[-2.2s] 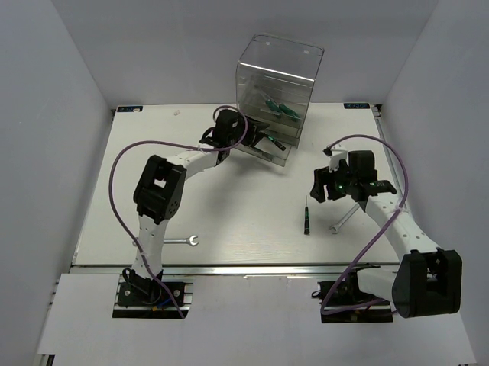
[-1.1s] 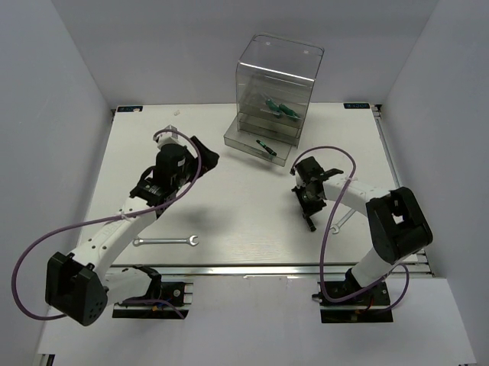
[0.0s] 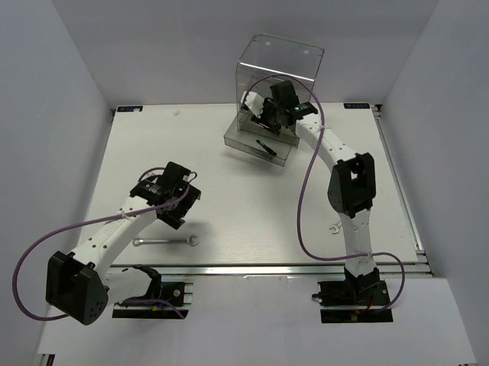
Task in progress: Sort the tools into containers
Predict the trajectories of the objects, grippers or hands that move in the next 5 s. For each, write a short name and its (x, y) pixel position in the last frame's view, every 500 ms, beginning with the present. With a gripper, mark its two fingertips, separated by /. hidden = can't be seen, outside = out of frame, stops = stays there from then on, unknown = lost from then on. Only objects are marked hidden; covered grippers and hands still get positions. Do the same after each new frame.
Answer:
small black-green screwdriver: (264, 146) (264, 146) hidden hidden hidden hidden (271, 127) stops
small black-green screwdriver: (266, 126) (262, 138) hidden hidden hidden hidden (270, 123) stops
clear plastic drawer: (261, 142) (261, 142) (261, 141) (268, 128) (272, 120) stops
robot's left gripper: (184, 220)/(197, 199) (178, 236)/(186, 224) (173, 249)/(183, 234) (175, 250)/(184, 239) (179, 246)/(186, 237) (178, 244)/(190, 232) (201, 209)/(201, 209) (243, 161)/(246, 157) (265, 142)/(267, 137) (267, 133)/(268, 129) (267, 133)/(268, 130)
robot's right gripper: (263, 127)/(266, 119) (259, 134)/(259, 133) (255, 171)/(255, 171) (265, 140)/(265, 140) (269, 132)/(269, 132) (261, 149)/(266, 136) (272, 145)/(272, 145) (293, 157)/(294, 155) (304, 163)/(306, 161) stops

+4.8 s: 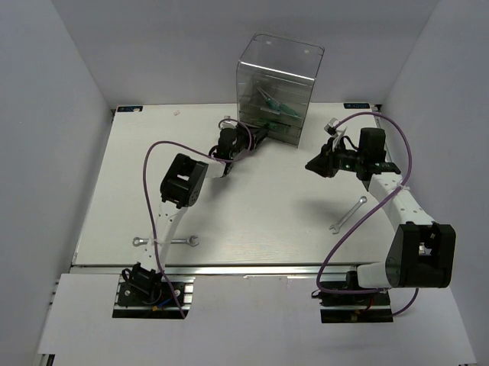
small silver wrench: (348, 215) (348, 215) (348, 215) (348, 215) (348, 215) (348, 215) (348, 215) (348, 214) (347, 213) (344, 209) (327, 201)
clear plastic drawer: (271, 127) (271, 129) (269, 133) (261, 146) stops
robot's left gripper: (267, 133)/(268, 130) (268, 130)/(268, 129) (263, 138)/(263, 138) (252, 157)/(253, 151) (246, 161)/(252, 152) (204, 182)/(220, 170) (182, 196)/(201, 182) (177, 204)/(196, 188) (174, 210)/(193, 194) stops
robot's right gripper: (305, 165)/(308, 163) (306, 165)/(309, 163) (307, 168)/(309, 165) (307, 184)/(313, 175) (327, 216)/(322, 193) (351, 219)/(343, 199) (356, 218)/(349, 201) (355, 220)/(348, 206) (347, 218)/(344, 212) (342, 212)/(341, 210) (325, 202)/(325, 200)

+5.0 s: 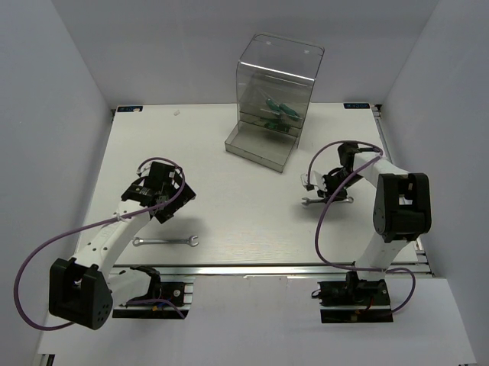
large silver wrench: (166, 241) (166, 241) (166, 241) (166, 241) (166, 241) (166, 240) (166, 236) (167, 233) (168, 231) (174, 219) (190, 192)
small silver wrench: (327, 201) (310, 188) (283, 160) (264, 153) stops
robot's left gripper: (173, 214)/(192, 198) (172, 214)/(192, 198) (169, 221)/(188, 205) (164, 235)/(180, 215) (164, 241)/(173, 226) (165, 247)/(172, 233) (166, 240)/(168, 234) (167, 240)/(171, 231) (169, 237)/(171, 234) (170, 226)/(173, 223) (188, 201)/(191, 198)
robot's right gripper: (325, 202)/(325, 200) (309, 192)/(308, 189) (268, 144)/(268, 141) (259, 152)/(261, 146) (264, 145)/(274, 131) (275, 139)/(278, 137) (274, 145)/(276, 143) (276, 149)/(277, 147) stops

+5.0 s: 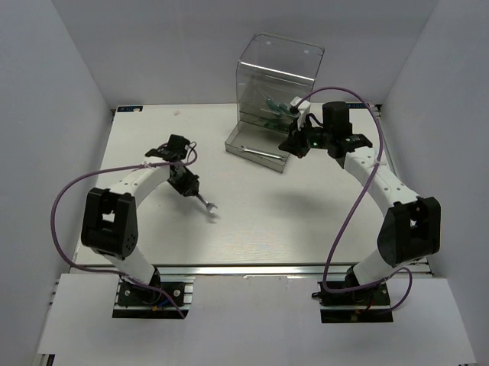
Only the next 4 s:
large silver wrench: (191, 190) (216, 172) (236, 159) (256, 146) hidden hidden hidden hidden hidden
clear plastic drawer: (261, 146) (261, 146) (261, 146) (261, 146) (262, 146) (262, 145) (277, 127) stops
robot's left gripper: (194, 194)/(197, 191) (237, 156)/(239, 153) (258, 144)/(259, 141) (263, 141)/(267, 133) (221, 130)/(226, 125) (182, 180)/(195, 170) (178, 183)/(192, 173) (176, 185)/(190, 173) (175, 183)/(193, 169)
robot's right gripper: (279, 146)/(279, 146) (289, 146)/(289, 146) (295, 147)/(295, 147) (295, 148)/(295, 148) (269, 175)/(269, 175) (264, 162)/(264, 162) (271, 141)/(271, 141) (272, 135)/(272, 135) (265, 147)/(276, 129)

